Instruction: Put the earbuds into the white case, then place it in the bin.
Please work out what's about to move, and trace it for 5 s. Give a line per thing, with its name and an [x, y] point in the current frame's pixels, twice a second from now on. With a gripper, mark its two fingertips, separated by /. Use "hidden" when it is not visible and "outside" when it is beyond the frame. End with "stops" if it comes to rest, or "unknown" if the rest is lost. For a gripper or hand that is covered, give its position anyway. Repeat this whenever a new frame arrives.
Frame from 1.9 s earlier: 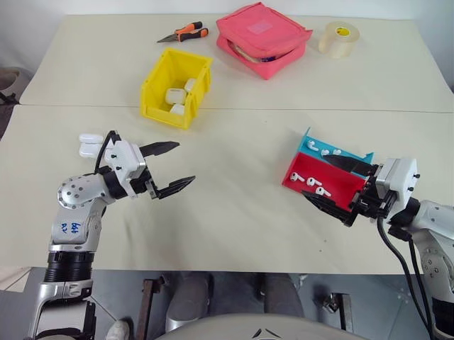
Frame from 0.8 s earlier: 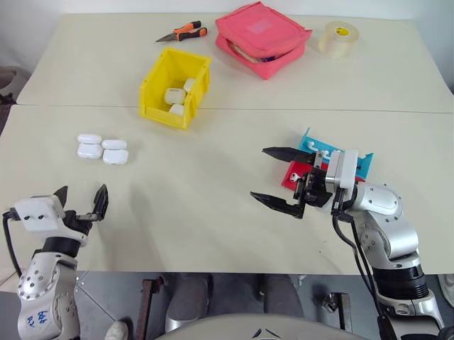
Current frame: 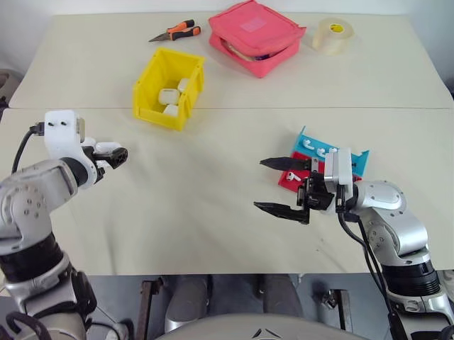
white earbud charging case: [108, 154] [108, 154] [108, 154] [124, 147] [172, 144] [213, 155] [254, 165] [265, 170] [263, 171] [263, 172] [260, 174]
left gripper: [92, 147]/[126, 151] [91, 155]/[122, 159] [93, 158]/[119, 161] [113, 151]/[139, 158] [164, 144]/[188, 161] [206, 150]/[225, 175] [248, 156]/[263, 190] [260, 160]/[274, 196] [258, 161]/[272, 196] [258, 162]/[272, 197] [256, 164]/[269, 199]
right gripper: [260, 162]/[253, 203] [262, 162]/[254, 203] [263, 162]/[253, 202] [267, 161]/[257, 200] [291, 164]/[277, 202] [313, 172]/[297, 207] [334, 179]/[317, 212] [326, 178]/[312, 206] [321, 184]/[314, 203] [321, 185]/[315, 198] [320, 179]/[314, 191]

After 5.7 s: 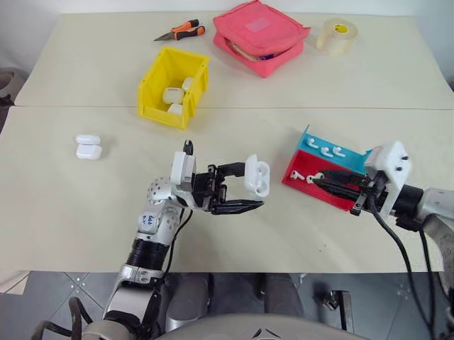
white earbud charging case: [257, 177] [260, 171] [257, 167] [259, 164] [259, 164] [261, 164] [259, 162] [257, 165] [248, 172] stops
white earbud: [318, 177] [288, 140] [267, 142] [278, 133] [266, 146] [268, 149] [265, 153] [262, 158] [253, 165] stops
left gripper: [253, 167]/[265, 203] [255, 163]/[265, 197] [253, 160]/[262, 193] [255, 157]/[265, 190] [255, 157]/[265, 190] [258, 159]/[265, 191] [256, 156]/[265, 188] [253, 158]/[262, 191] [245, 165]/[254, 197] stops
right gripper: [319, 172]/[312, 181] [289, 130]/[281, 140] [268, 132]/[260, 142] [279, 123]/[270, 133] [267, 135]/[258, 145] [270, 140]/[262, 149] [277, 129]/[260, 155] [321, 140]/[299, 174] [373, 165]/[348, 197] [381, 153]/[359, 181] [365, 139]/[348, 162]

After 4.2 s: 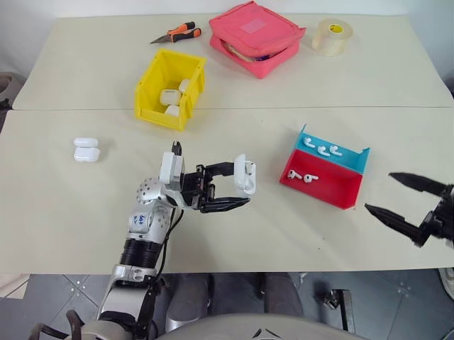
white earbud charging case: [245, 175] [247, 176] [249, 175] [250, 174] [251, 173] [251, 172] [254, 169] [255, 168] [258, 164] [258, 164] [250, 160]
white earbud: [250, 168] [252, 169] [253, 167] [255, 166] [255, 165] [256, 165] [258, 162] [260, 160] [261, 156] [262, 154] [255, 153]
white earbud: [335, 150] [338, 152] [336, 151] [334, 150] [333, 149] [331, 148] [319, 142] [294, 142] [268, 159] [265, 164] [255, 166]
left gripper: [241, 167]/[250, 200] [243, 169]/[253, 200] [245, 167]/[256, 199] [247, 166]/[258, 198] [248, 165]/[259, 197] [248, 165]/[258, 196] [250, 162]/[260, 195] [252, 161]/[262, 193] [254, 159]/[263, 189] [255, 158]/[263, 188] [246, 156]/[256, 185]
right gripper: [389, 174]/[365, 205] [376, 138]/[355, 166] [357, 139]/[344, 160] [338, 140]/[332, 155] [331, 142]/[327, 152] [329, 142]/[326, 151] [320, 135]/[314, 146] [298, 133]/[289, 143] [270, 152]/[262, 162] [267, 157]/[260, 167] [287, 152]/[279, 174]

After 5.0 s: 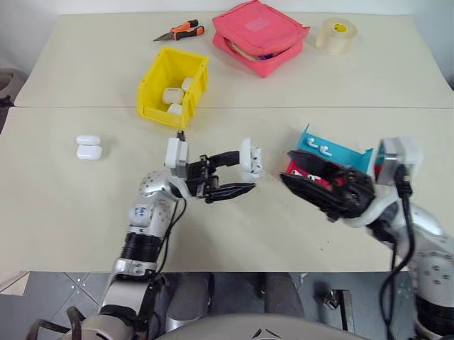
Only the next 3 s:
white earbud charging case: [250, 160] [237, 175] [245, 181] [195, 138] [159, 88] [160, 85] [168, 97]
white earbud: [255, 153] [243, 167] hidden hidden hidden hidden hidden
white earbud: [255, 166] [244, 181] hidden hidden hidden hidden hidden
left gripper: [246, 156]/[256, 185] [233, 163]/[237, 192] [241, 166]/[244, 196] [185, 134]/[203, 152] [147, 91]/[172, 97] [140, 69]/[169, 74] [143, 71]/[173, 80]
right gripper: [287, 152]/[279, 174] [267, 164]/[265, 168] [245, 171]/[244, 175] [300, 154]/[287, 174] [323, 145]/[298, 176] [325, 139]/[295, 173] [326, 137]/[295, 171]

